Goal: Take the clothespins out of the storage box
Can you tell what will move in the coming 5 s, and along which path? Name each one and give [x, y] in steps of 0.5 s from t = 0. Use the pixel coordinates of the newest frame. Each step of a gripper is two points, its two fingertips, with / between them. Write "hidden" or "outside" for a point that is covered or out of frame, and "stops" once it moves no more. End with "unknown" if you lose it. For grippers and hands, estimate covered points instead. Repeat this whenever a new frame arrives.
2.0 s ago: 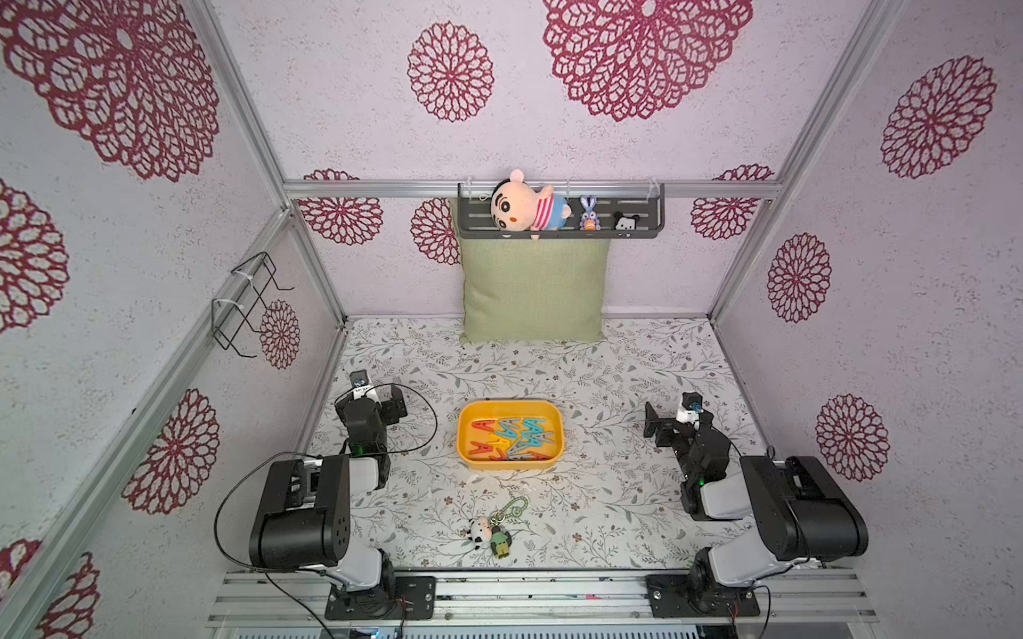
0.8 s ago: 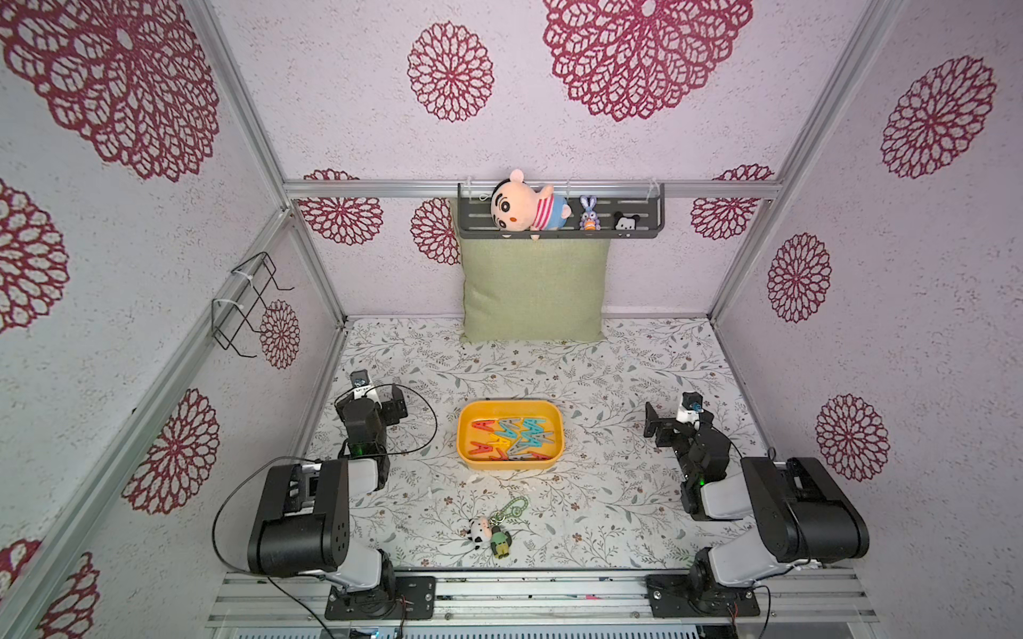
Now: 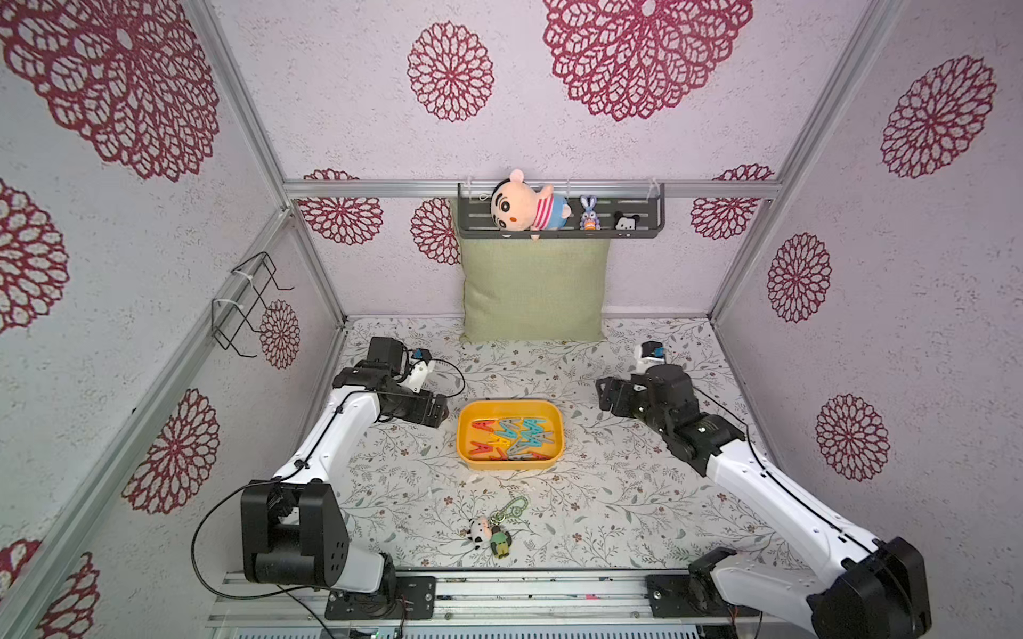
yellow storage box: [510, 433] [510, 433] [510, 433] [524, 444] [542, 459] stops
gray clothespin: [534, 438] [534, 438] [534, 438] [548, 449] [566, 462] [572, 466] [572, 466] [572, 466] hidden hidden [572, 466]
teal clothespin: [508, 430] [508, 430] [508, 430] [520, 442] [536, 457] stops
teal clothespin: [532, 427] [532, 427] [532, 427] [544, 435] [560, 447] [564, 450] [564, 450] hidden hidden hidden hidden
robot's left gripper: [411, 408]/[447, 415] [434, 418]/[467, 425] [429, 419]/[463, 427] [430, 419]/[463, 428] [435, 420]/[469, 431] [436, 420]/[470, 432] [433, 419]/[467, 432] [441, 411]/[473, 427] stops
robot's right gripper: [596, 383]/[628, 387] [539, 418]/[555, 412] [558, 430]/[574, 428] [563, 431]/[567, 431] [588, 451]/[592, 450] [592, 446]/[614, 447] [568, 443]/[581, 439] [563, 457]/[575, 452] [562, 463]/[575, 457] [558, 467]/[571, 461] [545, 463]/[555, 458]

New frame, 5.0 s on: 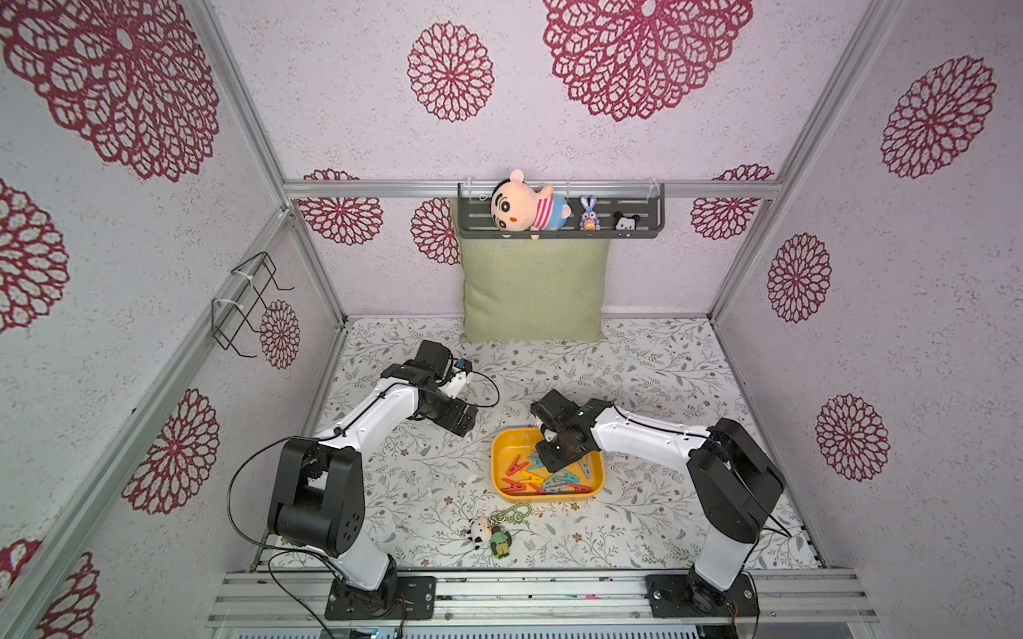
gray clothespin: [572, 466] hidden hidden hidden hidden hidden [578, 450] [608, 402] [624, 375] [620, 381] [621, 386]
robot's right gripper: [545, 463]/[555, 458] [557, 464]/[568, 459] [572, 462]/[582, 459] [574, 466]/[583, 462] [573, 464]/[580, 461] [576, 465]/[578, 464] [571, 444]/[572, 444] [607, 396]/[608, 395] [620, 367]/[621, 367] [617, 380]/[618, 380] [614, 388]/[622, 387]

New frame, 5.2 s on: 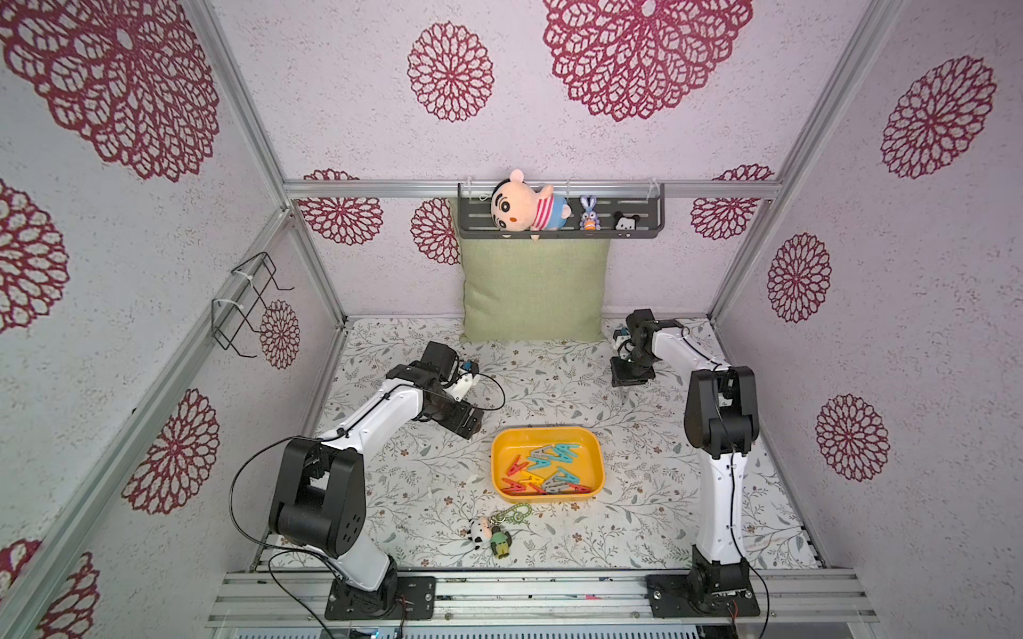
robot's right gripper: [613, 383]/[623, 383] [586, 370]/[597, 366] [547, 450]/[556, 443] [559, 472]/[568, 465] [546, 460]/[554, 453] [533, 465]/[540, 459] [532, 464]/[538, 459] [543, 471]/[550, 465] [541, 465]/[548, 460] stops

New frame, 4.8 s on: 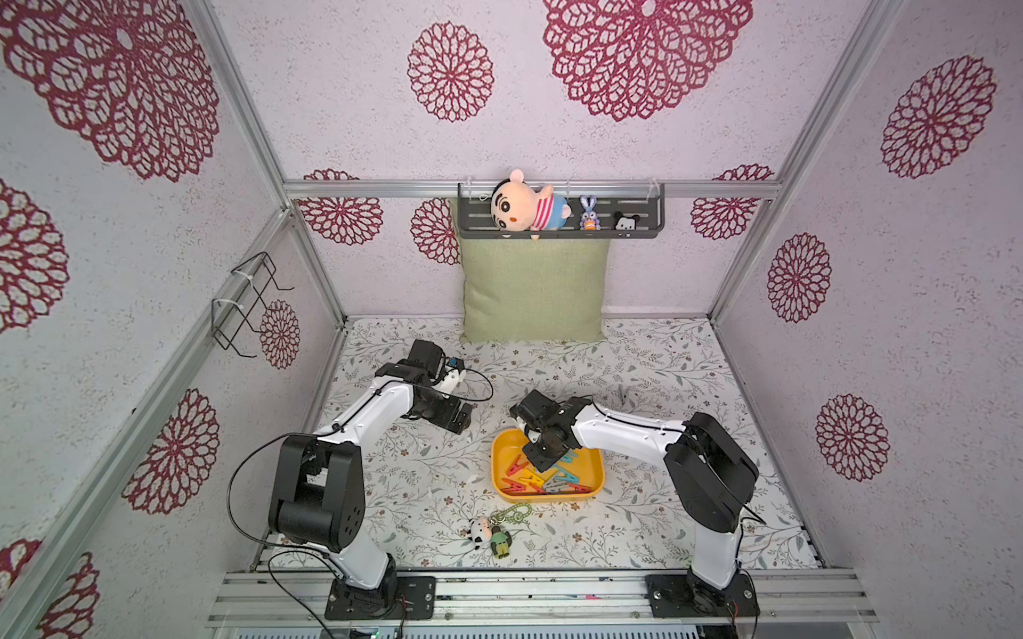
robot's right gripper: [537, 459]/[544, 453] [538, 460]/[545, 454] [539, 465]/[546, 459] [540, 463]/[542, 461] [539, 442]/[541, 441] [591, 399]/[593, 399] [649, 397]/[651, 397] [646, 395]/[648, 395] [642, 389]/[647, 389] [641, 369]/[655, 370] [574, 388]/[588, 384]

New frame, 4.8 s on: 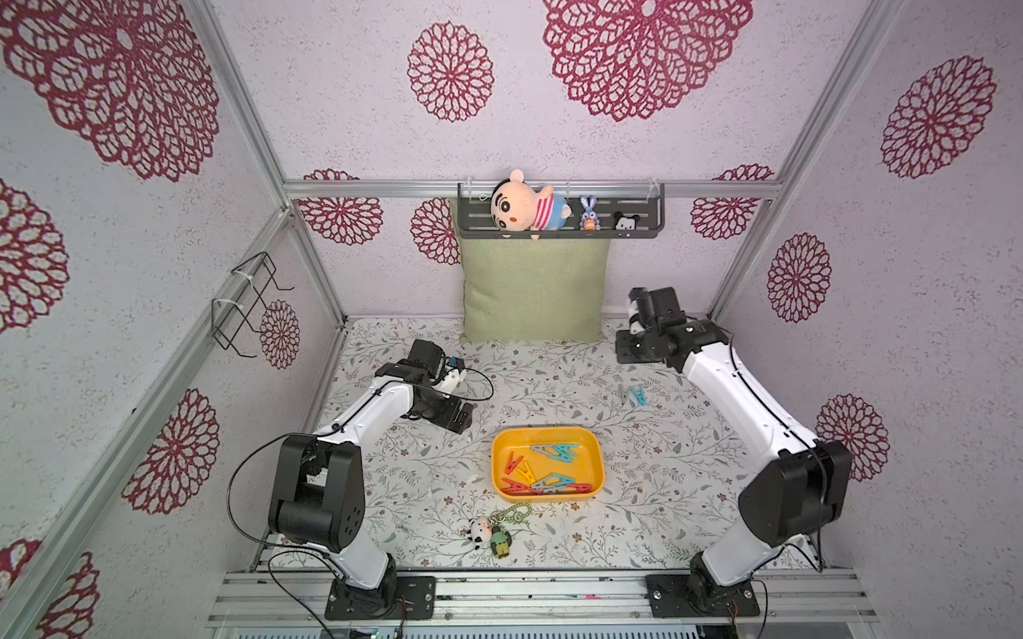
robot's right gripper: [615, 349]/[630, 348] [560, 447]/[572, 441] [562, 464]/[572, 458] [562, 466]/[573, 458] [552, 471]/[563, 463] [545, 470]/[555, 463] [543, 470]/[554, 463] [545, 472]/[555, 466] [547, 470]/[553, 466] [550, 461]/[556, 458] [565, 435]/[572, 432]

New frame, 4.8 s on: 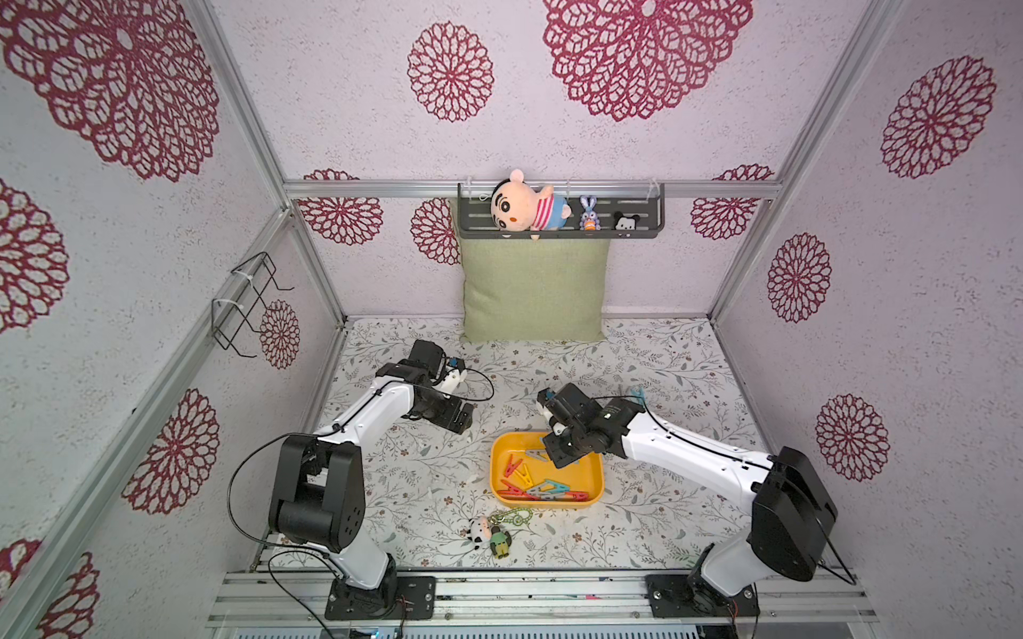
robot's right gripper: [551, 451]/[557, 448] [598, 424]/[604, 423] [655, 407]/[662, 408] [659, 400]/[665, 400] [655, 398]/[663, 398] [652, 398]/[665, 398] [636, 362]/[650, 361] [567, 453]/[578, 447] [568, 467]/[578, 461] stops

